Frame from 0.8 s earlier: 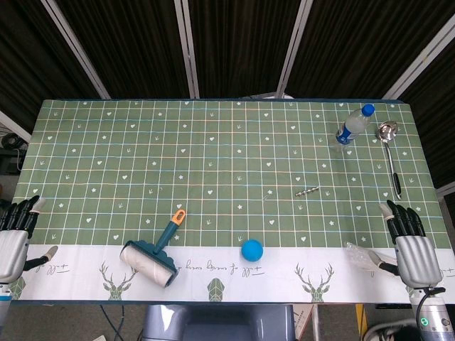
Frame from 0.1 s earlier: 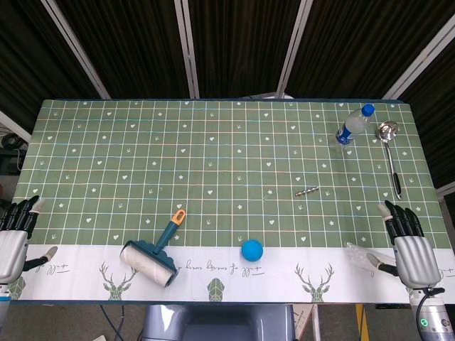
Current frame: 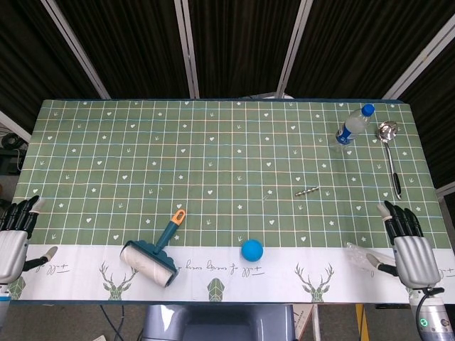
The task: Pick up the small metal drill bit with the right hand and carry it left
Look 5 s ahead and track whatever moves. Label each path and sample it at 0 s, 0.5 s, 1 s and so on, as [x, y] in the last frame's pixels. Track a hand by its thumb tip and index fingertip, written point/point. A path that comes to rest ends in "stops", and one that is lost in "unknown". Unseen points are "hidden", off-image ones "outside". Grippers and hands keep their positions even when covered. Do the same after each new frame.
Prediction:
small metal drill bit: [307, 191] [307, 191] [307, 191] [307, 191] [307, 191] [307, 191] [307, 191] [307, 191] [306, 192] [304, 193] [297, 186]
right robot hand: [367, 254]/[378, 205] [350, 239]/[354, 195] [311, 210]/[314, 195] [300, 204]/[301, 196] [298, 199]/[297, 194] [297, 198]/[296, 193] [296, 197]/[296, 192] [296, 196]/[296, 192] [296, 195]/[296, 192] [294, 193]/[294, 191] [287, 182]/[289, 179]

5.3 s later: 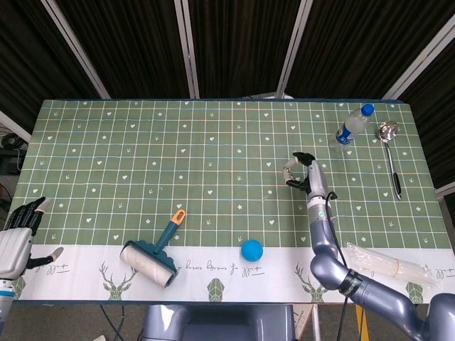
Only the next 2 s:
small metal drill bit: [292, 175] [281, 171] [271, 177] [265, 182] [263, 185]
right robot hand: [284, 170]/[285, 167] [277, 166]/[277, 163] [267, 172]/[267, 169] [261, 177]/[262, 174] [259, 180]/[259, 178]

